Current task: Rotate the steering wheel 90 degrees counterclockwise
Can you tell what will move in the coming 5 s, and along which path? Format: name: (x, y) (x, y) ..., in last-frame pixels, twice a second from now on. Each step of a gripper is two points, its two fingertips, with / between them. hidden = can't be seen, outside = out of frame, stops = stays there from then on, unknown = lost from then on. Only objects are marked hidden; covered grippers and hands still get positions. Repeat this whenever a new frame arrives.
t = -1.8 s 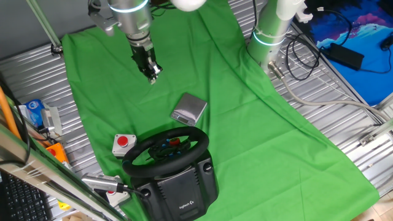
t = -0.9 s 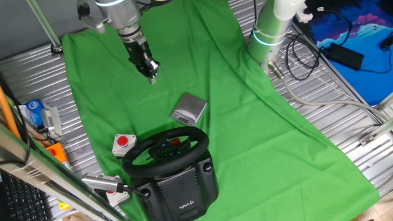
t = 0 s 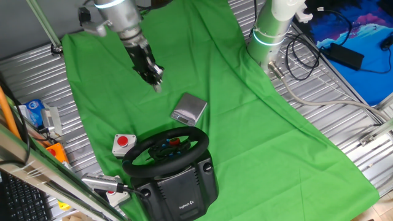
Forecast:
gripper: (160, 92)/(160, 92) (168, 108)/(168, 108) (173, 123)/(173, 123) (175, 123)/(175, 123) (175, 124)/(175, 124) (175, 123)/(175, 123) (175, 123)/(175, 123) (175, 124)/(175, 124) (169, 128)/(169, 128) (168, 140)/(168, 140) (167, 150)/(167, 150)

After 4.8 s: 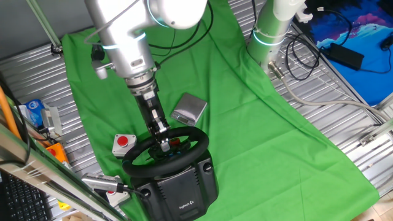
gripper: (167, 147)/(167, 147) (168, 154)/(168, 154) (169, 159)/(169, 159) (172, 157)/(172, 157) (177, 155)/(177, 155) (184, 151)/(184, 151) (187, 149)/(187, 149) (189, 146)/(189, 146) (192, 144)/(192, 144) (191, 140)/(191, 140) (191, 138)/(191, 138)

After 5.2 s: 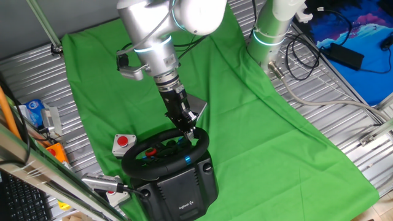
gripper: (191, 138)/(191, 138) (193, 136)/(193, 136) (183, 132)/(183, 132) (176, 124)/(176, 124) (175, 124)/(175, 124) (175, 123)/(175, 123) (175, 123)/(175, 123) (173, 113)/(173, 113) (168, 95)/(168, 95) (162, 89)/(162, 89) (164, 88)/(164, 88)

